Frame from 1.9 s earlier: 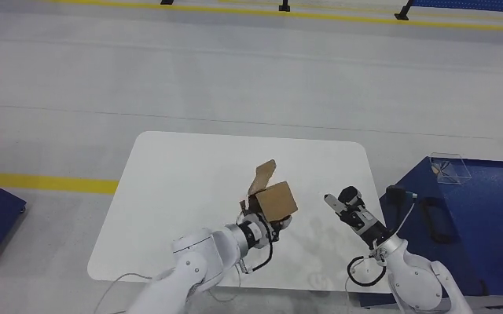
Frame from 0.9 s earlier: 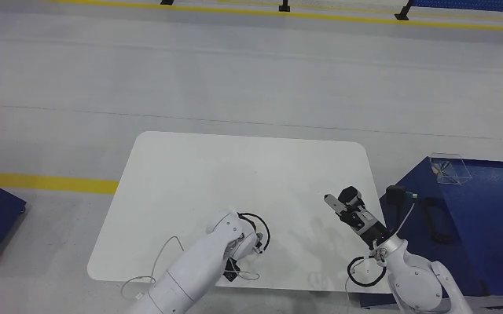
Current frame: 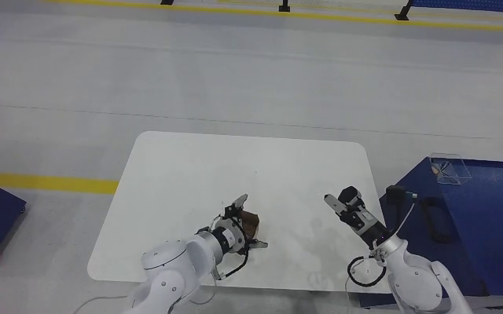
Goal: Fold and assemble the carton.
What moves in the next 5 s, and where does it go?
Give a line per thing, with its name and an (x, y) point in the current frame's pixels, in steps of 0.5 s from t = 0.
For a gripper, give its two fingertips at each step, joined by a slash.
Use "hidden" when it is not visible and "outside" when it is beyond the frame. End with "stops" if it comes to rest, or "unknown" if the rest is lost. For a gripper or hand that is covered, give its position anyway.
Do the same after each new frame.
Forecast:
robot's left gripper: (263, 243)/(244, 193) (230, 273)/(249, 230) (217, 274)/(241, 234) (217, 266)/(242, 226) (218, 266)/(243, 226) (228, 260)/(247, 216) (230, 243)/(231, 203) (227, 245)/(210, 210) (225, 236)/(204, 207) (217, 223)/(195, 199) (217, 221)/(197, 194)
robot's right gripper: (326, 197)/(343, 191) (279, 186)/(314, 176) (254, 200)/(288, 183) (244, 217)/(278, 197) (241, 216)/(275, 197) (240, 201)/(276, 186) (245, 199)/(282, 182) (243, 210)/(280, 189) (240, 216)/(276, 194) stops

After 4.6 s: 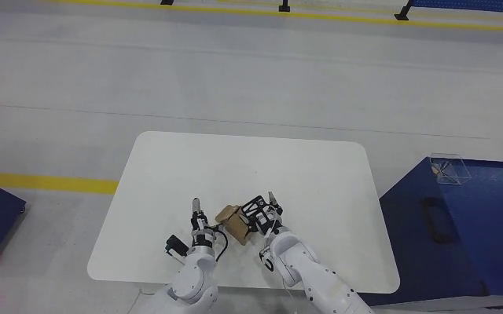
small brown cardboard carton: (237, 224) (235, 222) (241, 218) (250, 214) (254, 214) (255, 213) (255, 212) stops
robot's left gripper: (216, 223)/(195, 198) (216, 219)/(197, 193) (220, 204)/(196, 183) (232, 222)/(217, 194) (258, 225)/(251, 194) (265, 225)/(262, 196) (233, 229)/(224, 200) (245, 235)/(227, 206) (244, 223)/(223, 199) (238, 218)/(216, 195) (235, 212)/(214, 190)
robot's right gripper: (238, 217)/(273, 194) (238, 218)/(272, 194) (238, 221)/(271, 195) (257, 201)/(294, 181) (278, 190)/(318, 175) (279, 189)/(318, 176) (277, 181)/(318, 170) (267, 192)/(307, 177) (261, 189)/(301, 173) (259, 199)/(294, 179) (259, 198)/(295, 180)

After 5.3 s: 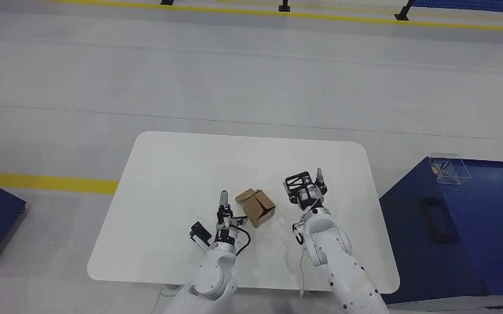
small brown cardboard carton: (256, 207) (258, 207) (255, 210) (243, 221) (237, 228) (238, 225) (240, 223) (239, 223) stops
robot's left gripper: (241, 213)/(223, 190) (252, 217)/(238, 191) (256, 222)/(238, 199) (230, 222)/(203, 203) (228, 239)/(213, 214) (248, 234)/(237, 208) (240, 237)/(222, 215) (231, 240)/(206, 221) (230, 236)/(202, 220) (222, 230)/(193, 216) (216, 222)/(188, 208)
robot's right gripper: (281, 184)/(321, 171) (284, 183)/(320, 168) (263, 193)/(292, 168) (239, 208)/(263, 176) (250, 187)/(284, 167) (251, 188)/(285, 168) (248, 189)/(284, 166) (241, 205)/(275, 179) (238, 209)/(270, 182) stops

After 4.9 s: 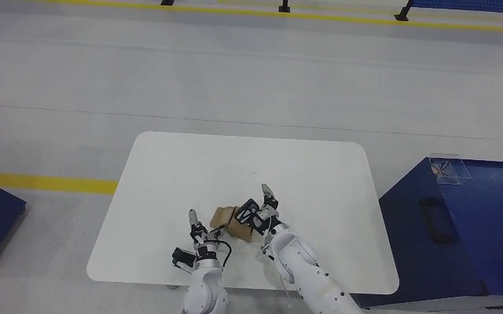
small brown cardboard carton: (234, 223) (240, 222) (247, 220) (259, 225) (259, 226) (259, 227) (255, 225) (257, 225) (256, 227) stops
robot's left gripper: (217, 225)/(190, 210) (218, 212)/(188, 202) (231, 217)/(206, 204) (253, 230)/(233, 215) (241, 233)/(219, 214) (244, 233)/(220, 211) (239, 223)/(215, 206) (242, 218)/(218, 205) (243, 223)/(222, 211) (248, 236)/(232, 221) (270, 229)/(258, 210)
robot's right gripper: (236, 212)/(267, 184) (236, 213)/(266, 184) (258, 197)/(293, 174) (273, 191)/(311, 171) (261, 203)/(298, 178) (263, 209)/(297, 185) (260, 212)/(292, 186) (260, 211)/(292, 184) (260, 210)/(293, 183) (274, 200)/(311, 177) (279, 198)/(317, 177)

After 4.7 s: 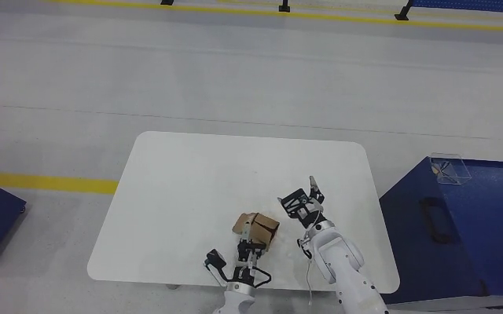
small brown cardboard carton: (258, 230) (260, 227) (262, 223) (263, 222) (261, 222) (261, 220) (269, 220) (274, 222) stops
robot's left gripper: (258, 241)/(247, 222) (271, 231)/(259, 213) (264, 234)/(246, 218) (253, 233)/(229, 218) (246, 227)/(228, 213) (239, 211)/(220, 205) (250, 214)/(229, 208) (260, 218)/(242, 213) (259, 220)/(254, 206) (251, 225)/(251, 206) (257, 234)/(272, 214)
robot's right gripper: (276, 199)/(314, 177) (278, 199)/(317, 178) (268, 207)/(302, 183) (263, 207)/(296, 182) (259, 209)/(292, 183) (258, 211)/(289, 184) (275, 199)/(311, 176) (293, 192)/(333, 173) (300, 194)/(339, 175) (299, 195)/(338, 175) (294, 201)/(330, 178)

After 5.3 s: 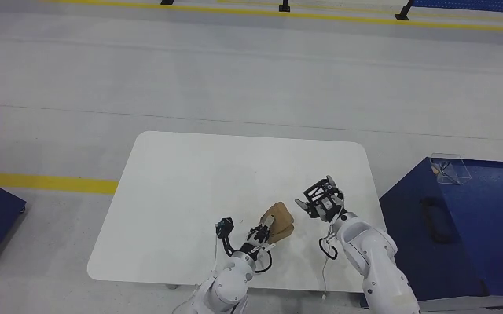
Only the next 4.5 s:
robot's left gripper: (259, 232)/(273, 215) (264, 231)/(274, 217) (264, 231)/(275, 218) (263, 232)/(274, 219) (262, 232)/(273, 218) (263, 232)/(273, 219) (259, 229)/(274, 214) (255, 220)/(286, 222) (249, 214)/(286, 242) (254, 214)/(285, 242)
robot's right gripper: (294, 202)/(330, 178) (286, 211)/(319, 185) (284, 212)/(315, 185) (284, 207)/(317, 183) (282, 212)/(313, 187) (281, 214)/(312, 187) (283, 209)/(315, 184) (288, 205)/(321, 184) (280, 210)/(309, 185) (279, 208)/(309, 183)

